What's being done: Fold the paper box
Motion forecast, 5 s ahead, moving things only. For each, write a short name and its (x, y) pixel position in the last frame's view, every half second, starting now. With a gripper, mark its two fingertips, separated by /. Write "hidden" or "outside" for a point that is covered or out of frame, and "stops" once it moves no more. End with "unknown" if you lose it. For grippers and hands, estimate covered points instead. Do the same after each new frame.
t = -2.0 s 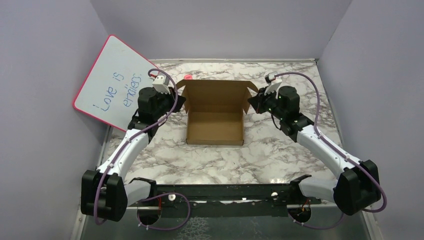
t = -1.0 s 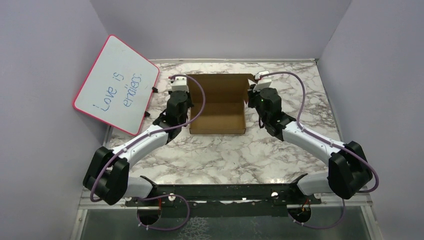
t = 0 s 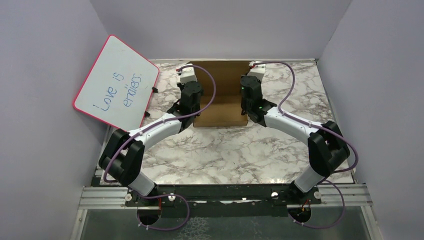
brown cardboard box: (221, 93) (221, 94) (221, 97) (221, 102) (220, 105) (220, 105) (220, 105) (220, 105) (220, 105) (221, 108) (222, 110)
robot's left gripper: (191, 81)/(192, 81) (192, 83)/(193, 83) (195, 85)/(196, 85) (193, 99)/(195, 98) (186, 106)/(195, 103) (172, 108)/(189, 104) (166, 85)/(183, 79) (182, 86)/(196, 82) (186, 104)/(198, 101) (187, 112)/(197, 110) (188, 116)/(197, 113)
robot's right gripper: (249, 79)/(249, 80) (248, 82)/(248, 82) (247, 86)/(248, 86) (247, 98)/(249, 98) (243, 104)/(256, 106) (250, 103)/(267, 105) (247, 80)/(265, 80) (243, 90)/(258, 89) (243, 104)/(256, 103) (244, 113)/(256, 112) (245, 114)/(256, 114)

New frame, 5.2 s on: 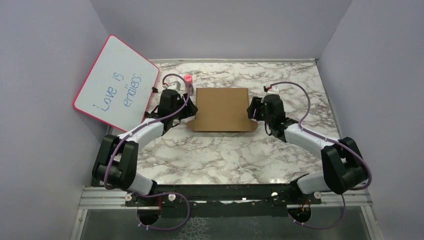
robot's left gripper: (188, 111)/(197, 109) (192, 114)/(197, 112) (191, 120)/(196, 119) (169, 105)/(187, 101) (161, 107)/(180, 107) (162, 110)/(181, 110) (168, 113)/(186, 113) (171, 111)/(188, 109) (181, 115)/(194, 109) (188, 117)/(198, 109) (195, 116)/(199, 111)
robot's right gripper: (248, 109)/(259, 109) (247, 115)/(254, 115) (247, 122)/(254, 122) (238, 120)/(248, 115) (214, 140)/(222, 127) (216, 143)/(220, 130) (217, 135)/(219, 128) (217, 128)/(217, 128) stops

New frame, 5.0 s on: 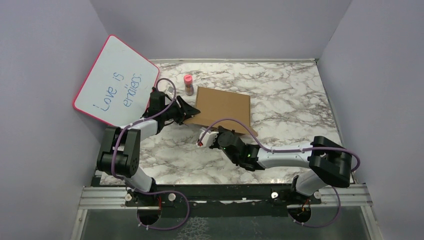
brown cardboard box: (223, 111) (223, 108) (221, 108) (221, 107) (219, 105) (218, 109) (216, 111) (214, 109) (216, 101) (217, 102) (216, 106)
robot's left gripper: (195, 116)/(199, 111) (195, 115)/(198, 109) (192, 116)/(196, 109) (192, 117)/(195, 109) (192, 115)/(195, 108) (188, 114)/(193, 105) (184, 110)/(191, 102) (166, 96)/(179, 92) (161, 99)/(175, 96) (180, 124)/(187, 118) (195, 122)/(202, 118)
robot's right gripper: (218, 126)/(218, 126) (216, 131)/(222, 119) (213, 133)/(221, 115) (213, 126)/(218, 112) (211, 121)/(215, 111) (213, 117)/(214, 112) (214, 122)/(216, 118) (209, 106)/(209, 105) (209, 92)/(209, 91) (206, 93)/(207, 92) (206, 100)/(206, 99)

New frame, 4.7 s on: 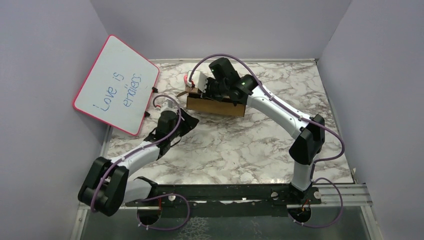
robot's left gripper: (190, 124)/(197, 119) (195, 118)/(202, 114) (192, 116)/(197, 113) (192, 119)/(198, 116) (194, 113)/(200, 109) (194, 110)/(201, 107) (182, 102)/(190, 98) (164, 81)/(177, 79) (169, 81)/(181, 83) (175, 72)/(184, 80) (182, 74)/(186, 79)
robot's right gripper: (206, 96)/(206, 95) (205, 101)/(206, 100) (204, 100)/(204, 100) (200, 102)/(201, 101) (201, 101)/(203, 97) (203, 101)/(209, 88) (216, 93)/(228, 78) (238, 88)/(255, 78) (242, 96)/(255, 89) (244, 96)/(253, 92) (246, 96)/(252, 93)

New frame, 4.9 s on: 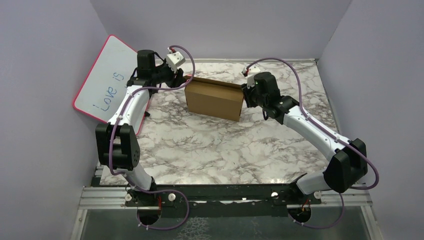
robot's left gripper: (181, 73)/(186, 79) (185, 76)/(186, 78) (186, 78)/(186, 78) (186, 79)/(186, 79) (187, 81)/(187, 81) (189, 81)/(189, 81) (190, 81)/(190, 81) (191, 81)/(191, 81) (192, 81)/(192, 81) (192, 82)/(192, 82) (193, 86)/(193, 86)
robot's right gripper: (246, 97)/(252, 94) (247, 91)/(251, 89) (246, 89)/(246, 88) (246, 88)/(246, 88) (245, 85)/(245, 85) (246, 82)/(247, 82) (247, 82)/(247, 82) (248, 81)/(248, 81) (249, 81)/(249, 81) (248, 83)/(249, 83) (249, 86)/(250, 86)

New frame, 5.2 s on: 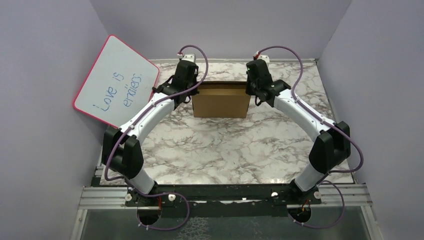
brown cardboard box: (221, 99) (221, 100) (221, 100) (221, 100) (221, 101) (220, 102) (220, 105) (219, 108) stops
robot's left gripper: (193, 87)/(194, 87) (188, 89)/(198, 88) (175, 84)/(191, 78) (182, 83)/(194, 74) (187, 92)/(195, 86) (189, 94)/(194, 89) (189, 93)/(193, 90) (189, 93)/(193, 90) stops
robot's right gripper: (249, 88)/(250, 88) (246, 88)/(258, 89) (244, 79)/(260, 80) (243, 77)/(258, 79) (242, 84)/(255, 86) (241, 86)/(255, 88) (245, 85)/(256, 89) (244, 97)/(253, 100) (247, 97)/(256, 101) (245, 107)/(252, 111) (245, 110)/(250, 111)

